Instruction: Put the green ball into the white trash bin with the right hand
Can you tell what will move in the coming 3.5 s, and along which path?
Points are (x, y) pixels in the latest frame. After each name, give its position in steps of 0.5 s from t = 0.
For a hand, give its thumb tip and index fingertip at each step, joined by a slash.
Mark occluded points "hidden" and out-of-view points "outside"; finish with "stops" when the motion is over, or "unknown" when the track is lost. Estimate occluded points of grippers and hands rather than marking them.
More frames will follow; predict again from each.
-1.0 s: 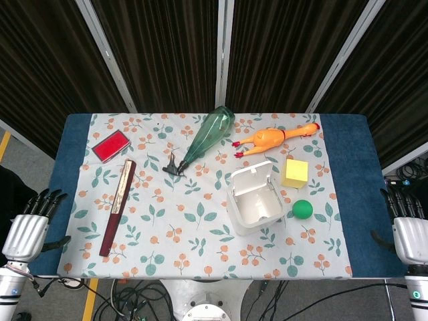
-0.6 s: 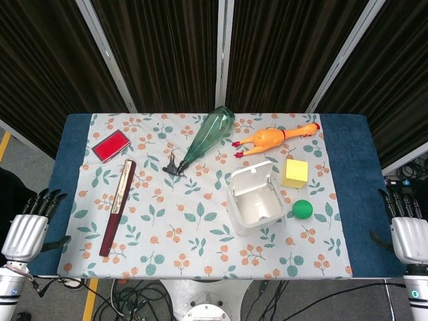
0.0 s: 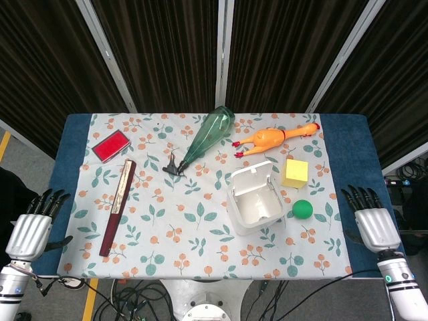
green ball: (302, 209) (302, 209) (302, 209) (302, 209) (303, 210) (318, 195) (282, 194) (254, 205)
right robot hand: (344, 231)/(342, 189) (316, 226)/(305, 189) (308, 224)/(296, 189) (306, 222)/(295, 196) (306, 220)/(297, 198) (318, 207)/(312, 182) (287, 205)/(274, 181) (273, 211)/(252, 177)

